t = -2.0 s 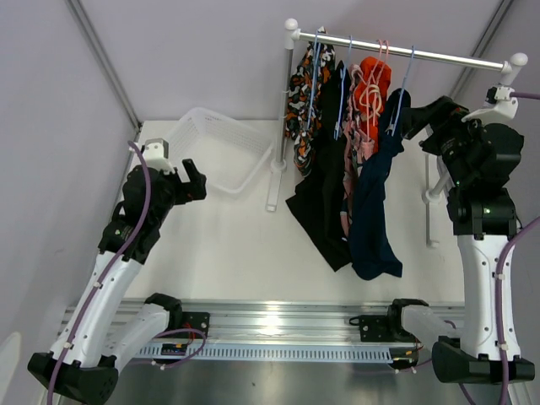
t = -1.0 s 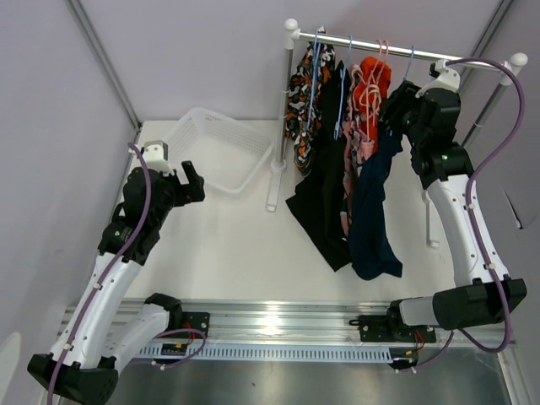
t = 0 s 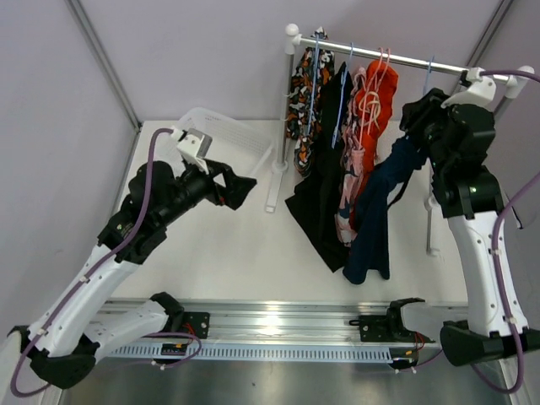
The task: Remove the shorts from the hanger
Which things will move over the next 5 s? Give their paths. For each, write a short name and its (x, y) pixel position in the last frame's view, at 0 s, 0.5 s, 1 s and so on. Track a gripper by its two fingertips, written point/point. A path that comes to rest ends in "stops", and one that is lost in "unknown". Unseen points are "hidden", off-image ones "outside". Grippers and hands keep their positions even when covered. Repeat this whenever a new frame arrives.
navy shorts: (381, 196) (375, 217) (375, 216) (373, 216) (375, 216) (381, 219) (384, 226) (371, 250) (312, 248) (239, 205) (227, 129)
orange shorts: (371, 142) (371, 159) (371, 159) (371, 159) (371, 159) (371, 159) (372, 158) (369, 163) (366, 166) (360, 175) (360, 175)
pink shark-print shorts: (352, 159) (347, 178) (348, 176) (348, 176) (348, 176) (348, 176) (348, 176) (347, 179) (340, 176) (335, 191) (336, 192)
black shorts: (324, 181) (322, 186) (321, 186) (321, 186) (321, 186) (320, 185) (320, 184) (320, 185) (319, 184) (315, 187) (315, 187)
blue wire hanger: (420, 108) (423, 118) (419, 121) (419, 121) (418, 121) (420, 126) (419, 130) (415, 140) (428, 149) (440, 147) (448, 136)
pink wire hanger: (364, 96) (365, 105) (365, 105) (365, 105) (365, 105) (366, 104) (367, 102) (365, 105) (361, 106) stops
robot's left gripper: (228, 166)/(255, 180) (345, 191)/(359, 221) (365, 203)/(376, 233) (370, 212)/(381, 245) (378, 217)/(378, 217) (363, 263)/(363, 263) (362, 285)/(362, 285) (391, 210)/(391, 210) (334, 217)/(334, 217) (168, 81)/(168, 81) (178, 35)/(178, 35)
robot's right gripper: (406, 106)/(419, 110) (408, 111)/(422, 116) (398, 123)/(411, 127) (397, 122)/(409, 127) (397, 124)/(410, 129) (406, 125)/(418, 130) (415, 111)/(427, 118) (414, 120)/(425, 127) (416, 134)/(426, 141) (420, 135)/(451, 153) (426, 147)/(459, 165)

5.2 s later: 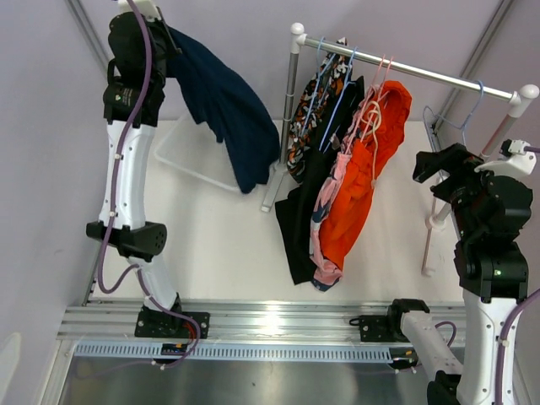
navy shorts: (224, 105) (188, 108) (216, 137) (220, 140) stops
orange shorts: (360, 175) (360, 175) (360, 175) (360, 175) (361, 175) (361, 175) (361, 175) (361, 174) (360, 170) (365, 168) (373, 176)
blue wire hanger: (451, 132) (441, 118) (453, 135) (440, 147) (439, 145) (441, 139) (440, 141) (440, 138) (439, 141) (445, 143) (443, 146)
pink wire hanger: (370, 107) (370, 107) (370, 107) (370, 107) (371, 107) (373, 105) (374, 105) (377, 105) (383, 108) (401, 115) (419, 122)
robot's left gripper: (162, 28)/(162, 28) (167, 30)/(167, 30) (218, 77)/(219, 76) (195, 105)/(226, 101) (169, 128)/(204, 126) (181, 165)/(213, 165) (182, 164)/(214, 165) (183, 165)/(215, 166) (184, 165)/(216, 167) (234, 155)/(261, 171) (345, 210)/(358, 243)
robot's right gripper: (421, 152)/(453, 169) (412, 161)/(442, 177) (412, 165)/(442, 181) (415, 154)/(446, 170) (377, 115)/(402, 128) (374, 89)/(400, 102) (377, 88)/(396, 97) (378, 86)/(394, 94) (375, 86)/(378, 87) (400, 94)/(402, 95) (415, 103)/(418, 104)

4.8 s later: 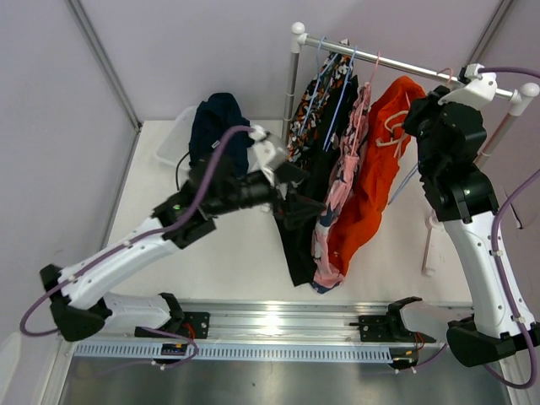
orange shorts: (372, 175) (375, 178) (376, 179) (379, 181) (369, 228) (368, 226) (308, 233) (213, 224) (166, 168) (202, 165) (209, 137)
blue wire hanger: (441, 145) (448, 148) (443, 148) (446, 148) (447, 146) (442, 136) (442, 138) (449, 144) (449, 147) (444, 143) (453, 137)
pink wire hanger: (419, 121) (419, 125) (423, 127) (424, 131) (427, 161) (423, 161) (425, 155) (426, 133) (430, 121) (429, 135) (433, 137)
robot's left gripper: (311, 176)/(327, 206) (371, 216)/(386, 250) (364, 207)/(383, 237) (365, 232)/(365, 232) (330, 315)/(330, 315) (366, 253)/(366, 253) (358, 225)/(358, 225) (198, 117)/(198, 117) (191, 107)/(191, 107) (203, 108)/(203, 108) (170, 21)/(170, 21)
robot's right gripper: (416, 100)/(418, 101) (415, 108)/(418, 109) (421, 110)/(423, 111) (426, 113)/(429, 114) (432, 119)/(434, 120) (433, 121)/(435, 123) (448, 111)/(450, 112) (434, 93)/(436, 94) (449, 74)/(451, 75) (440, 92)/(441, 94) (420, 120)/(449, 141)

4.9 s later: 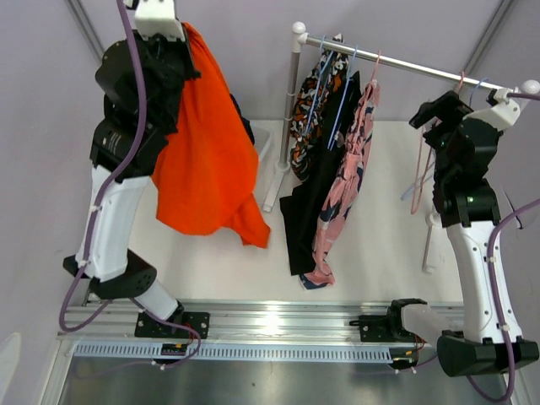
orange shorts: (208, 150) (212, 110) (229, 148) stops
pink shark-print shorts: (342, 186) (342, 186) (342, 186) (342, 186) (342, 186) (343, 186) (347, 183) (362, 180) (367, 179) (369, 181) (370, 185)
black shorts: (316, 179) (316, 179) (316, 179) (316, 179) (316, 179) (316, 179) (318, 178) (328, 170) stops
blue wire hanger: (448, 144) (462, 122) (459, 126) (457, 145) (456, 144) (452, 139) (451, 138) (453, 141) (454, 143) (455, 142) (458, 134)
pink wire hanger: (434, 143) (433, 125) (436, 133) (432, 135) (432, 135) (427, 132) (423, 127) (429, 133) (432, 137) (437, 138) (440, 136)
pink wire hanger: (365, 103) (365, 103) (365, 103) (365, 103) (365, 103) (366, 103) (375, 100) (403, 102) (408, 106) (412, 111) (406, 121)
robot's left gripper: (181, 33)/(181, 33) (194, 4)/(194, 4) (204, 115)/(232, 114) (173, 104)/(210, 102) (183, 177)/(216, 179) (185, 184)/(217, 186) (197, 183)/(227, 189) (304, 186)/(323, 214) (356, 211)/(371, 244) (367, 217)/(367, 217) (343, 272)/(343, 272)
robot's right gripper: (426, 104)/(455, 126) (405, 148)/(432, 166) (405, 146)/(433, 165) (410, 102)/(439, 119) (360, 99)/(380, 107) (357, 109)/(363, 112) (361, 112)/(361, 113) (394, 105)/(395, 106) (390, 112)/(390, 113) (394, 117)/(394, 118) (391, 120)/(392, 120)

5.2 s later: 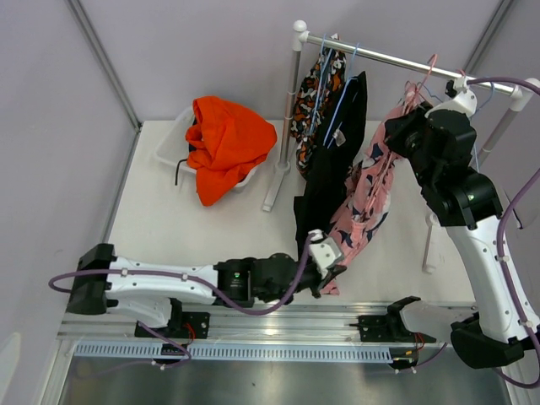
pink shark-print shorts: (370, 187) (363, 198) (325, 224) (234, 233) (217, 161) (207, 152) (209, 163) (207, 167) (205, 164) stops
black shorts: (331, 169) (330, 169) (323, 171) (317, 169) (318, 172) (315, 170) (315, 170) (315, 170) (315, 170) (315, 170) (319, 167)
orange camouflage shorts: (316, 108) (317, 108) (319, 112) (324, 119) stops
blue wire hanger: (460, 131) (455, 131) (457, 135) (462, 139) (462, 134) (457, 132) (458, 138) (458, 142) (453, 143) (450, 139) (449, 137)
pink wire hanger: (440, 135) (432, 135) (431, 133) (431, 133) (440, 133) (432, 133) (432, 134) (434, 135) (432, 136) (425, 132) (426, 130)
pink wire hanger: (402, 125) (403, 143) (407, 121) (406, 107) (403, 126) (405, 126) (402, 127) stops
robot's left gripper: (346, 267)/(346, 267) (363, 183)/(363, 183) (321, 220)/(321, 220) (223, 145)/(223, 145) (166, 61)/(166, 61) (147, 19)/(147, 19) (220, 83)/(220, 83) (230, 115)/(253, 116) (221, 89)/(249, 89) (178, 100)/(212, 103) (184, 147)/(216, 149)
robot's right gripper: (391, 121)/(391, 122) (382, 141)/(383, 141) (395, 107)/(395, 107) (395, 95)/(395, 95) (389, 123)/(390, 123) (378, 136)/(403, 152) (384, 138)/(410, 154) (367, 130)/(392, 142) (369, 123)/(394, 135) (325, 107)/(352, 118) (317, 95)/(332, 101)

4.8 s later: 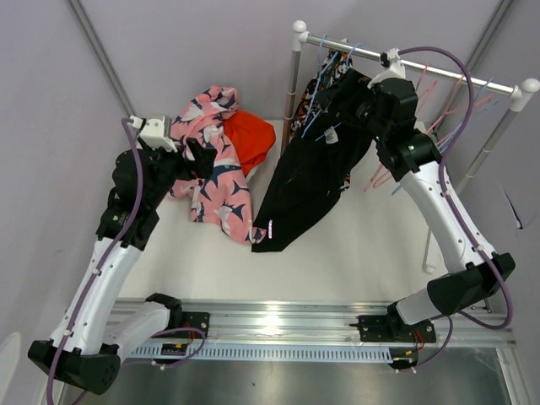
black shorts: (315, 170) (327, 163) (342, 158) (352, 159) (355, 163) (339, 188) (326, 214) (320, 231) (276, 244) (200, 110) (208, 127)
orange camouflage shorts: (324, 119) (322, 119) (320, 118) (320, 119) (320, 119) (318, 118) (317, 118) (317, 126) (314, 152) stops
blue wire hanger: (450, 138) (448, 136) (446, 134) (450, 137) (456, 140) (455, 136) (454, 132) (457, 134) (459, 132) (461, 131) (466, 135)
pink wire hanger: (426, 131) (426, 129) (424, 127) (427, 129) (436, 136) (436, 134) (435, 132) (434, 133) (435, 132) (436, 133) (441, 133)
pink wire hanger: (400, 128) (399, 126) (401, 124) (402, 126) (406, 128) (407, 128) (409, 127) (409, 125) (407, 121) (408, 126) (413, 126)
blue wire hanger: (337, 101) (348, 96) (361, 92) (369, 95) (377, 100) (380, 119) (382, 128) (383, 117) (382, 117) (389, 120) (380, 118)
robot's left gripper: (184, 147)/(215, 149) (187, 149)/(218, 152) (230, 147)/(252, 170) (310, 187)/(325, 215) (334, 194)/(341, 204) (325, 244)/(325, 244) (334, 233)/(334, 233) (323, 235)/(323, 235) (260, 181)/(260, 181) (195, 10)/(195, 10) (249, 130)/(261, 128)
robot's right gripper: (317, 95)/(341, 104) (324, 102)/(324, 102) (355, 95)/(355, 95) (359, 100)/(359, 101) (368, 106)/(368, 106) (377, 108)/(378, 108) (389, 111)/(389, 111) (396, 98)/(396, 98) (389, 106)/(389, 106) (372, 134)/(396, 149) (359, 140)/(383, 153)

